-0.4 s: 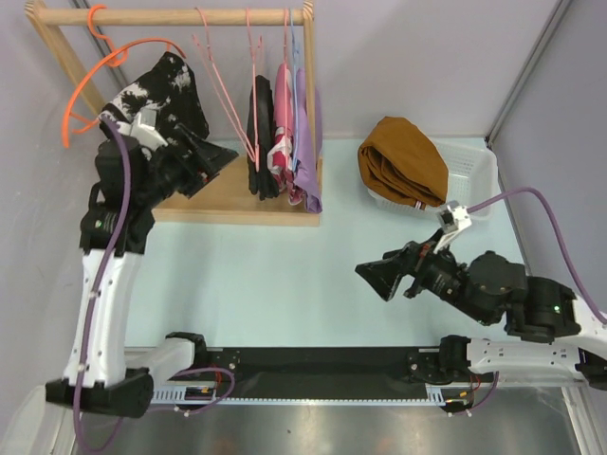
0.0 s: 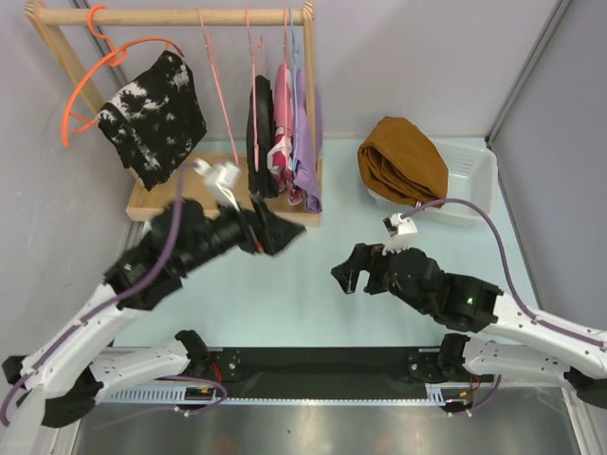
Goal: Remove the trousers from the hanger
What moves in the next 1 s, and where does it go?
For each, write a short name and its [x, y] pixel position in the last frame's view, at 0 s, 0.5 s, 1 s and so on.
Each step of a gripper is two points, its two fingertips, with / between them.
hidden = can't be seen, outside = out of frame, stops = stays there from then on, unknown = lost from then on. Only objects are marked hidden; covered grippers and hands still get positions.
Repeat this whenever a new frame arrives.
robot's left gripper: [276, 220]/[302, 226] [288, 299]/[297, 311] [291, 301]/[283, 316]
robot's right gripper: [334, 269]/[365, 264] [366, 282]/[384, 282] [360, 286]/[375, 290]

